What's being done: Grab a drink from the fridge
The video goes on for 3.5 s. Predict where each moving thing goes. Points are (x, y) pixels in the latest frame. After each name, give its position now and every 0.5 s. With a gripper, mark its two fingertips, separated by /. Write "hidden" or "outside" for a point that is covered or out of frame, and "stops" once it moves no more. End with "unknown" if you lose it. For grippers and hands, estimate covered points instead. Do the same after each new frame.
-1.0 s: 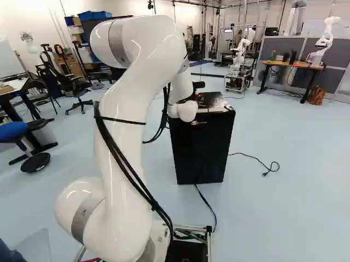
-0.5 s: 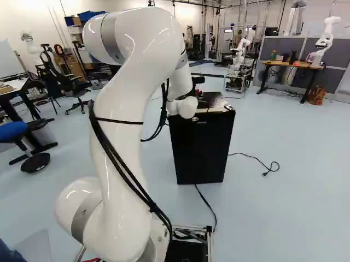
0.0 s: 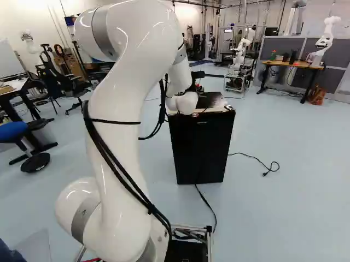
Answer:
red soda can: (197, 90) (196, 89) (193, 89) (188, 92) (180, 99) (172, 106) (166, 115) (162, 124)
gripper: (192, 90)/(202, 90) (191, 89)/(201, 90) (189, 89)/(199, 90) (183, 92)/(194, 93) (175, 99)/(186, 100) (166, 105)/(178, 106) (160, 115)/(172, 116) (156, 123)/(168, 124)

